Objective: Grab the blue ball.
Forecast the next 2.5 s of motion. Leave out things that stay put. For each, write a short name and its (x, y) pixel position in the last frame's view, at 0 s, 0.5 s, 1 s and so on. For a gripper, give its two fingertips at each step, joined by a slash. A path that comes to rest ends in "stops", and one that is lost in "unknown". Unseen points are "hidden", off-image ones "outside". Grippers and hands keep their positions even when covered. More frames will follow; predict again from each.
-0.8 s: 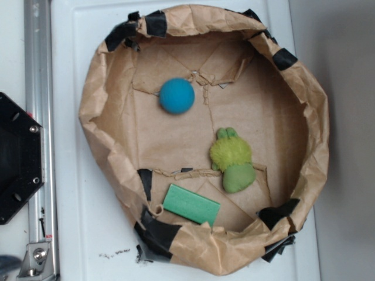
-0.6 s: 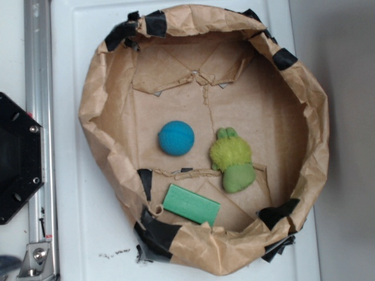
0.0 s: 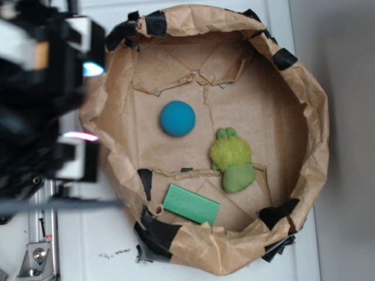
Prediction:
blue ball: (178, 118) (181, 103) (191, 104) (217, 121) (227, 130) (231, 134)
black robot gripper: (98, 69)/(93, 138) (174, 76)/(160, 122) (198, 85)/(180, 119) (225, 104)/(204, 136) (236, 110)/(214, 148) (241, 112)/(217, 155)

